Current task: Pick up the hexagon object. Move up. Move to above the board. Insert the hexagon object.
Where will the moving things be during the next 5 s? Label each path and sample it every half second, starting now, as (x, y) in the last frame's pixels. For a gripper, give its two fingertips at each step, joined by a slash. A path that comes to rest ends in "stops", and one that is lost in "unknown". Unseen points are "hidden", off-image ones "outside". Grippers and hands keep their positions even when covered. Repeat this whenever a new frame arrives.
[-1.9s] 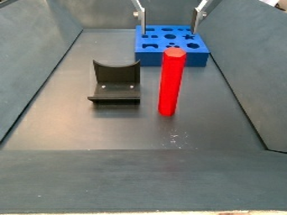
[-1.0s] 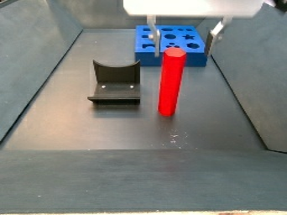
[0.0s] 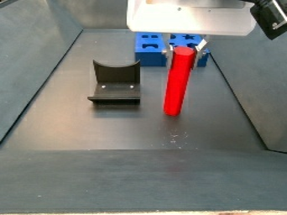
red hexagonal peg: (178, 81) (180, 69) (181, 58) (182, 42) (181, 22) (173, 5) (165, 2) hidden hidden (177, 2) (187, 8)
gripper: (171, 67)/(190, 67) (172, 66)/(190, 66) (174, 46)/(193, 47) (174, 21)/(197, 22) outside outside outside outside outside outside outside

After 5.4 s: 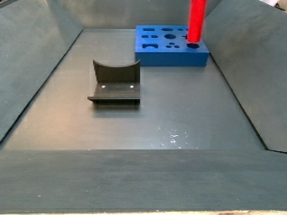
red hexagonal peg: (197, 14) (198, 18) (198, 21) (199, 23) (200, 25) (203, 28) (201, 29) (199, 31) (196, 32) (192, 32) (191, 32)
blue board with shaped holes: (171, 45) (171, 45) (171, 45) (171, 46) (172, 46) (174, 47) (174, 46) (172, 46) (170, 45) (166, 43) (166, 43)
gripper: outside (193, 4)/(206, 3) (194, 6)/(207, 5) (194, 8)/(207, 7) (194, 9)/(208, 8) (198, 15)/(211, 13) (201, 18)/(213, 17) (195, 16)/(208, 16) (193, 19)/(205, 20) (189, 21)/(200, 21) (188, 21)/(199, 21)

